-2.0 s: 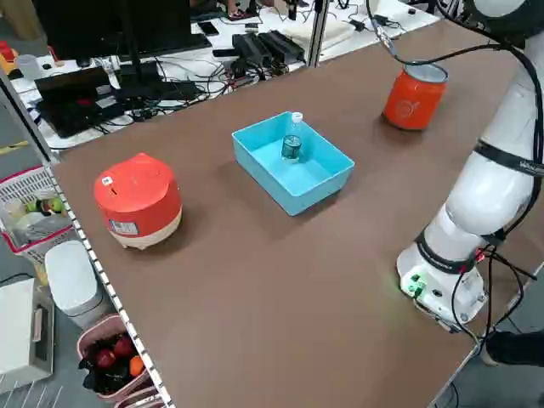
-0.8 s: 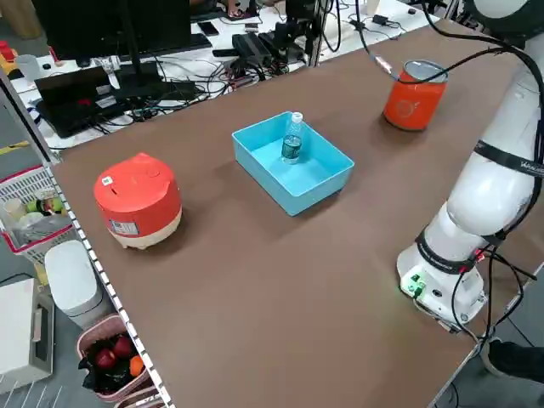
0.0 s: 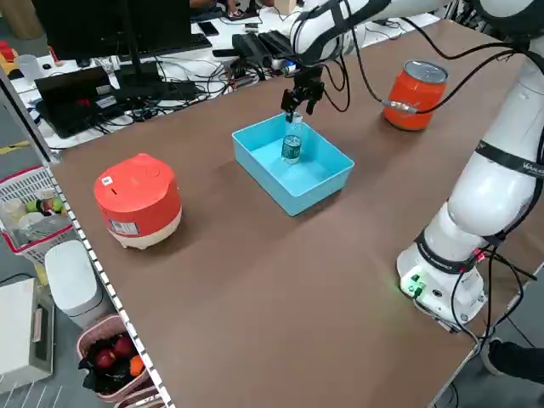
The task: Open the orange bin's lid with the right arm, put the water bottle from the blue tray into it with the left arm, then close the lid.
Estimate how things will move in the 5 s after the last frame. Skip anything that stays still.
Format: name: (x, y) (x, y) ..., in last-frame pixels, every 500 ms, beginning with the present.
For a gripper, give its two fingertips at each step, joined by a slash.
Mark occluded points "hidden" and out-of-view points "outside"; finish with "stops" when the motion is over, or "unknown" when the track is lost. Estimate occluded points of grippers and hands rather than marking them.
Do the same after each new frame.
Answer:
clear water bottle: (292, 139) (292, 140) (291, 140) (296, 121) (306, 89) (317, 59) (336, 43) (376, 43) (416, 43) (420, 52) (423, 62)
orange bin's round gray lid: (425, 71) (425, 71) (425, 71) (425, 71) (426, 70) (428, 67) (434, 59) stops
left gripper: (289, 120)/(309, 114) (289, 121)/(305, 116) (289, 122)/(301, 117) (295, 102)/(305, 98) (304, 69)/(313, 64) (314, 38)/(324, 33) (335, 22)/(344, 17) (376, 23)/(385, 18) (417, 23)/(426, 19) (423, 31)/(431, 27) (420, 37)/(428, 32)
right gripper: outside outside (421, 61)/(425, 62) (420, 62)/(424, 62) (418, 62)/(423, 63) (421, 55)/(426, 56) (438, 24)/(442, 25) outside outside outside outside

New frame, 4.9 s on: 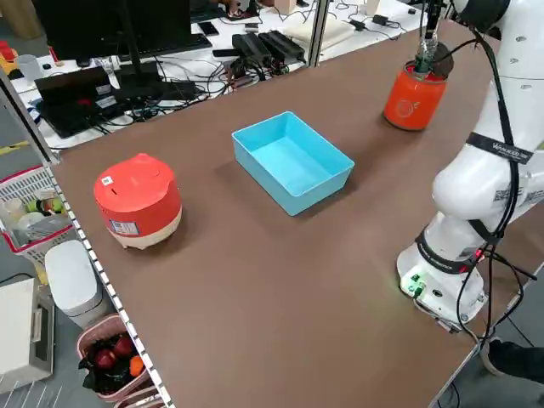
clear water bottle: (424, 59) (420, 75) (416, 91) hidden hidden hidden hidden hidden hidden hidden hidden
orange bin's round gray lid: (437, 59) (436, 58) (435, 57) (434, 59) (433, 61) (429, 65) (426, 69) stops
left gripper: (428, 38)/(435, 34) (388, 30)/(401, 25) (349, 22)/(367, 16) (319, 25)/(341, 19) (296, 37)/(320, 31) (298, 37)/(321, 31) stops
right gripper: outside outside outside outside (434, 50)/(439, 51) (429, 58)/(433, 58) (424, 65)/(428, 66) (422, 68)/(426, 69) (422, 67)/(426, 68) (438, 46)/(442, 47) (455, 25)/(459, 26)

